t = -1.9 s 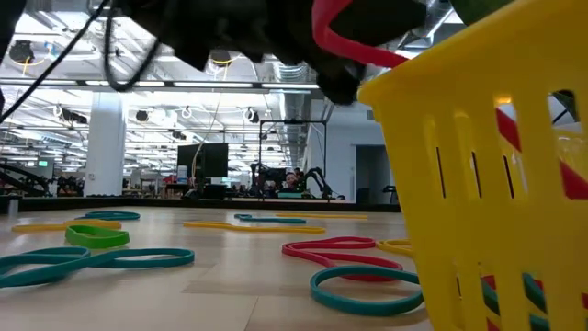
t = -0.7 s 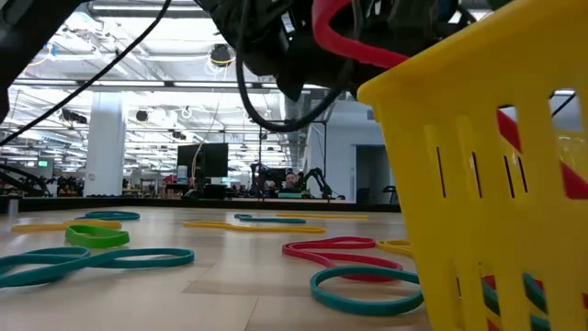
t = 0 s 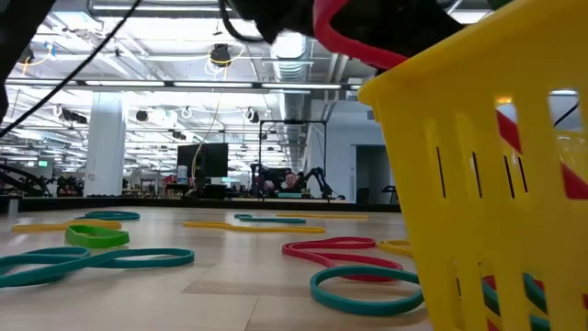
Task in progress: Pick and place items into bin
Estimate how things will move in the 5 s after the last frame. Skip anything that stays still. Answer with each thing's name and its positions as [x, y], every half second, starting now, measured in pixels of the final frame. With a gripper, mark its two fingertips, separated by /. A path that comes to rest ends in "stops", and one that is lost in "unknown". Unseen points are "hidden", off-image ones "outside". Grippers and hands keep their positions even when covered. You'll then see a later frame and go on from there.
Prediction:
green rubber band: [560, 28] [560, 28] [560, 28] [556, 41] [540, 57] [524, 72] stops
robot's left gripper: [497, 48]/[497, 48] outside outside [551, 39]/[551, 39] [506, 52]/[506, 52] outside outside outside outside outside outside
robot's right gripper: outside outside outside outside outside outside outside [309, 10]/[309, 11] [298, 118]/[298, 120] [338, 182]/[341, 183] [335, 214]/[340, 214]

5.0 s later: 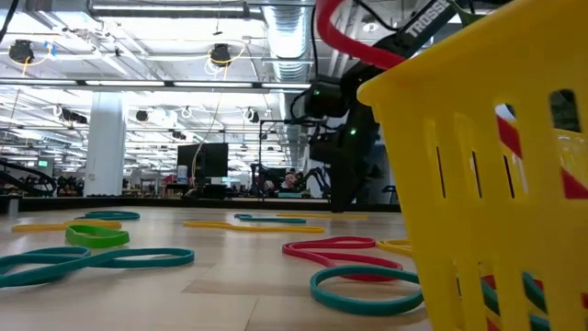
yellow rubber band: [322, 216] [322, 216] [322, 215] [321, 215] [320, 215] [320, 215] [319, 215] [318, 214] [317, 214] [316, 215] [318, 170]
robot's right gripper: [335, 214]/[340, 214] [338, 215]/[342, 214] [333, 213]/[337, 211] [337, 218]/[340, 217] [326, 185]/[326, 185] [326, 147]/[327, 146] [336, 218]/[343, 217] [326, 210]/[333, 208] [323, 232]/[329, 230] [309, 229]/[309, 229] [308, 152]/[308, 152]

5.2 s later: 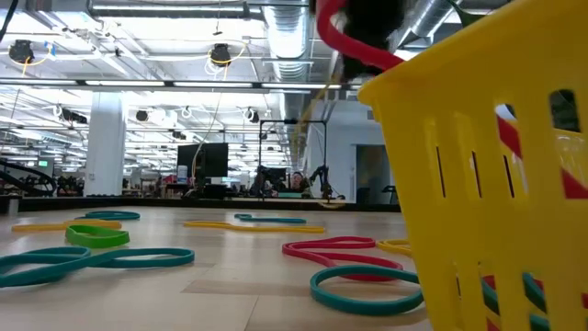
red rubber band: [450, 92] [450, 92] [451, 93] [451, 94] [460, 107] [507, 175] stops
yellow rubber band: [320, 140] [386, 9] [501, 62] [547, 99] [546, 144] [542, 267] stops
robot's left gripper: outside outside outside outside outside outside outside [118, 2]/[118, 2] [106, 149]/[106, 149] [117, 193]/[120, 192] [116, 213]/[119, 214]
robot's right gripper: [347, 82]/[347, 82] outside outside outside outside outside outside outside [302, 8]/[303, 18] [289, 38]/[292, 46] [286, 35]/[288, 44]

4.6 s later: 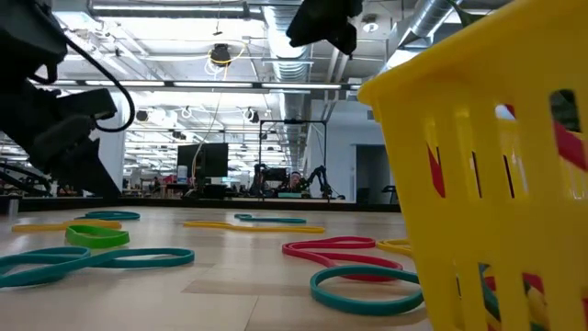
teal rubber band: [108, 216] [109, 216] [125, 189] [186, 81] hidden [520, 79] [522, 175] stops
robot's left gripper: [115, 197]/[118, 197] [113, 218]/[117, 222] [144, 195]/[144, 195] [213, 3]/[213, 3] outside outside outside outside [235, 2]/outside [252, 140]/[250, 138] [270, 212]/[270, 213]
robot's right gripper: [288, 39]/[291, 47] [286, 35]/[288, 43] [286, 27]/[288, 37] outside outside outside outside outside outside outside/[416, 6] outside/[398, 3]

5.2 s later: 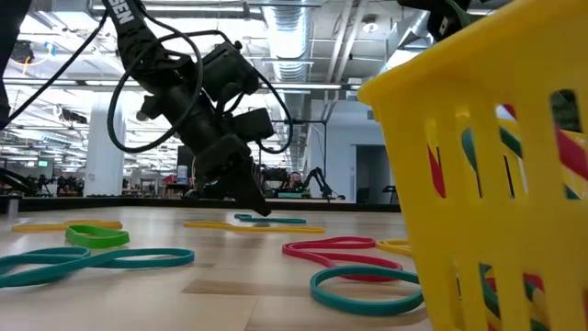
teal rubber band: [522, 177] [522, 177] [522, 177] [522, 177] [522, 177] [522, 177] [522, 177] [522, 178] [522, 181] [522, 187] [522, 192]
teal rubber band: [269, 219] [271, 219] [295, 167] [320, 115] hidden hidden hidden hidden [496, 89] [507, 140] [517, 190]
robot's left gripper: [270, 214]/[269, 215] [267, 235]/[267, 236] [291, 189]/[291, 189] [360, 26]/[360, 26] outside outside outside outside outside outside [316, 8]/outside

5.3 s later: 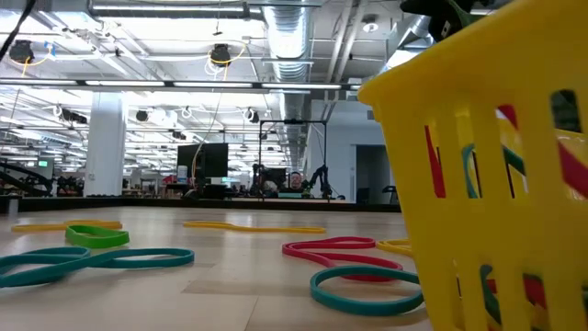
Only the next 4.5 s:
yellow rubber band: [254, 227] [254, 227] [254, 227] [254, 227] [254, 227] [254, 227] [254, 227] [254, 227] [245, 206] [232, 175]
robot's left gripper: outside outside [143, 35]/[141, 32] [135, 43]/[133, 39] stops
robot's right gripper: outside/[401, 9] outside/[401, 9] outside/[374, 5] [297, 17]/[297, 29] [260, 106]/[263, 113] [245, 177]/[250, 180] [241, 206]/[247, 206] [252, 228]/[258, 227] [255, 253]/[259, 251] [240, 162]/[240, 162]

